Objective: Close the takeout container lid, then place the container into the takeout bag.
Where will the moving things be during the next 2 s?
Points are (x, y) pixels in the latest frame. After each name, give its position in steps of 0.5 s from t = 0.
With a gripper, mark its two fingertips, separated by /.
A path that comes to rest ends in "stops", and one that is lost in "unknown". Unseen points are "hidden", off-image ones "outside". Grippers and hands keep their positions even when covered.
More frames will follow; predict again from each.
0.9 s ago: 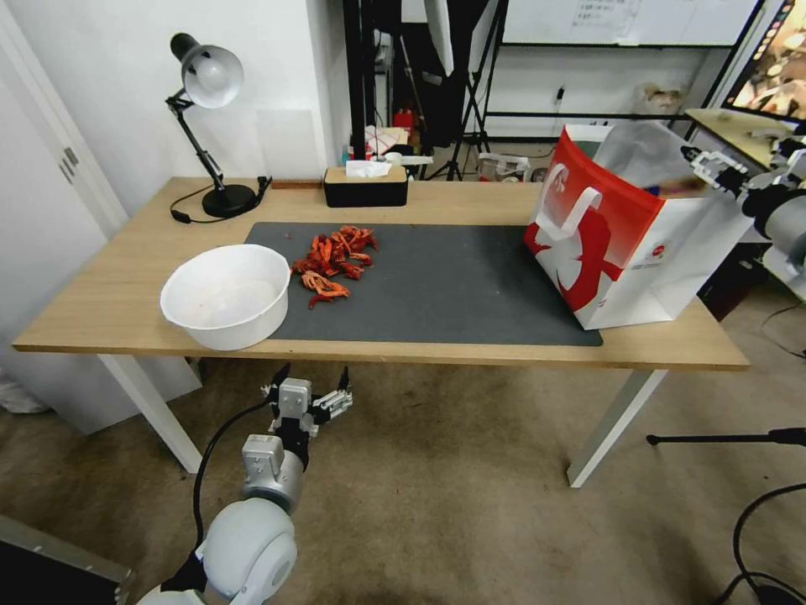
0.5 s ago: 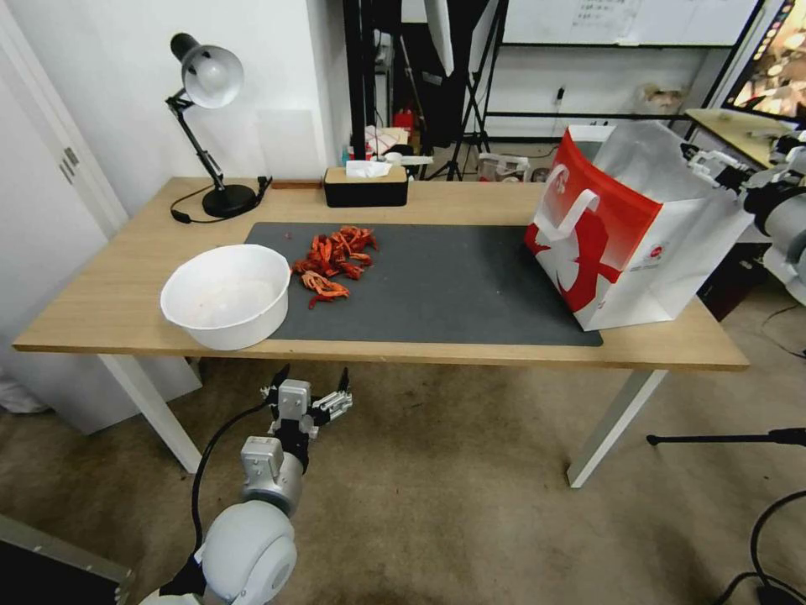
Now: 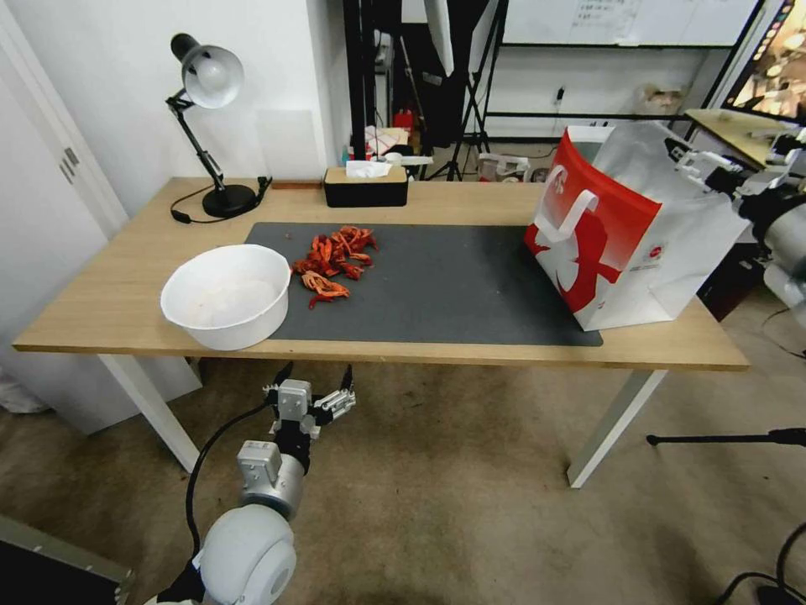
robot's right gripper: (734, 153)/(679, 135) (684, 168)/(617, 172) (633, 303)/(571, 306) (615, 374)/(556, 373) (613, 374)/(555, 372)

